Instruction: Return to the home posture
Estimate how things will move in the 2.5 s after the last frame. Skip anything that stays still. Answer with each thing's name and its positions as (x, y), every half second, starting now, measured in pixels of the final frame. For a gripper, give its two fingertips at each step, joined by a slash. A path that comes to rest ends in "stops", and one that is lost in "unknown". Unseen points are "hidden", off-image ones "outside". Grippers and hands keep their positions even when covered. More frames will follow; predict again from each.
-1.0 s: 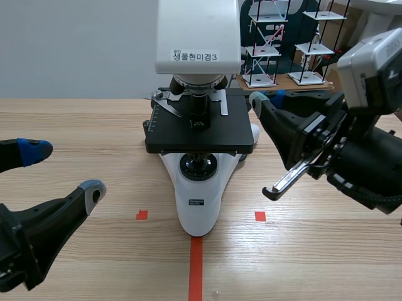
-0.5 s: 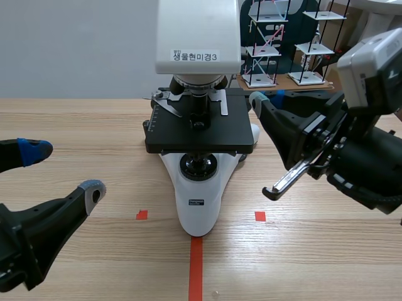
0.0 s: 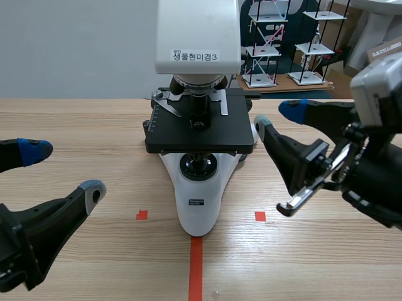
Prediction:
robot's right gripper: (258, 121)/(280, 105) (286, 206)/(344, 160) (343, 201)/outside stops

